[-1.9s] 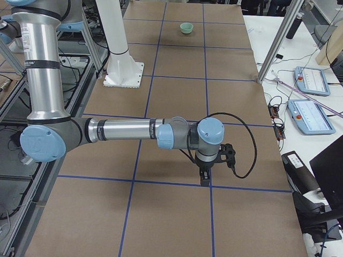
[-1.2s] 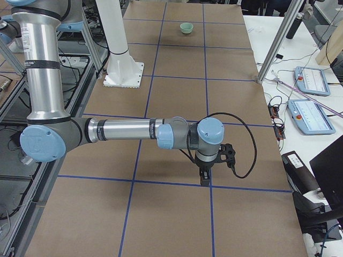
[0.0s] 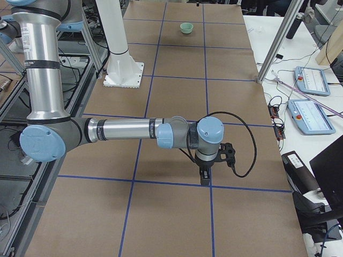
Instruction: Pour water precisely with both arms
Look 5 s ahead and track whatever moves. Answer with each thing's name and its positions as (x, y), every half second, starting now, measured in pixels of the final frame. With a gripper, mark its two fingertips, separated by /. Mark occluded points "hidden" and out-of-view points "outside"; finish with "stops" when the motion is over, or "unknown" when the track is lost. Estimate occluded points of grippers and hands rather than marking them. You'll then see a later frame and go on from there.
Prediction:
light green bowl: (186, 28) (186, 28) (187, 28) (187, 29) (187, 30) (191, 30) (193, 38) (191, 53) (189, 69) (188, 72) (187, 75)
robot's left gripper: (197, 4)/(195, 8) (192, 13)/(190, 17) (189, 21)/(187, 25) (188, 24)/(186, 28) (187, 27)/(187, 28) (188, 28)/(188, 28) (195, 33)/(195, 33) (193, 49)/(193, 50) (187, 66)/(187, 66) (185, 70)/(185, 70) (187, 62)/(188, 67)

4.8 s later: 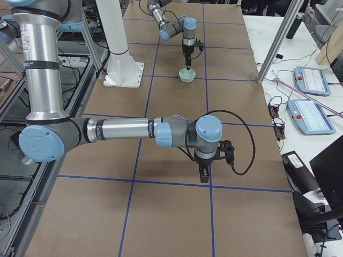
robot's left gripper: (185, 67)/(186, 71) (188, 49)/(189, 55) (194, 26)/(192, 32) (201, 5)/(197, 11) outside stops
robot's right gripper: (201, 159)/(203, 179) (204, 153)/(205, 172) (207, 132)/(205, 150) (205, 115)/(201, 130) (201, 102)/(194, 115) (195, 105)/(186, 115) (186, 110)/(175, 117) (181, 119)/(170, 126) (181, 125)/(169, 131) (181, 132)/(168, 138) (183, 138)/(170, 143)

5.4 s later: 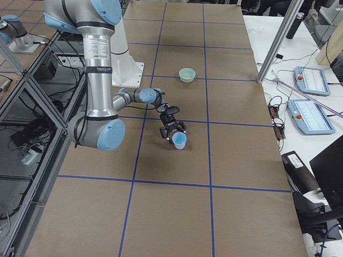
light blue cup: (180, 140) (180, 141) (183, 140) (187, 140) (195, 133) (205, 124) (211, 116) (212, 107) (206, 96) (198, 87) (192, 82)
robot's right gripper: (185, 139)/(172, 144) (186, 141)/(174, 146) (187, 143)/(177, 147) (192, 142)/(182, 147) (204, 135)/(194, 141) (213, 124)/(206, 132) (215, 114)/(211, 123) (214, 106)/(214, 114) (207, 93)/(211, 101) (194, 84)/(203, 90) (186, 80)/(196, 84)

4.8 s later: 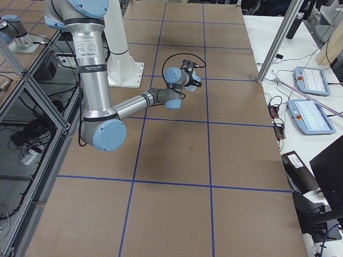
light blue cup: (193, 83) (189, 80) (185, 77) (183, 75) (182, 73) (181, 72) stops
robot's right gripper: (189, 81)/(199, 85) (184, 79)/(193, 83) (180, 74)/(190, 77) (179, 70)/(188, 73) stops

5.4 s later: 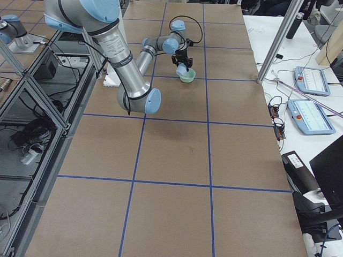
light blue cup: (182, 70) (183, 69) (184, 69) (189, 65) (195, 65) (201, 69) (204, 80) (204, 99) (200, 119) (197, 138) (196, 146)
robot's right gripper: (179, 69)/(187, 71) (179, 69)/(188, 71) (181, 67)/(189, 70) (186, 62)/(193, 67) (196, 63)/(200, 68) (203, 65)/(206, 71) (208, 77)/(208, 84) (207, 99)/(205, 106) (204, 118)/(201, 126) (202, 140)/(198, 149) (200, 145)/(197, 155)

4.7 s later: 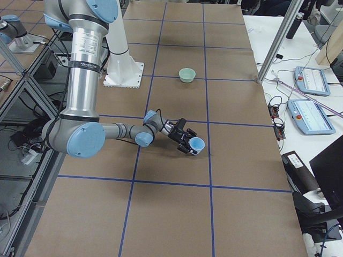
robot's right gripper: (201, 144)/(197, 153) (200, 144)/(196, 155) (200, 142)/(195, 154) (197, 144)/(192, 156) (194, 143)/(190, 156) (192, 141)/(188, 154) (188, 142)/(185, 156) (186, 140)/(184, 154) (185, 136)/(183, 150) (191, 137)/(190, 152) (204, 140)/(205, 156)

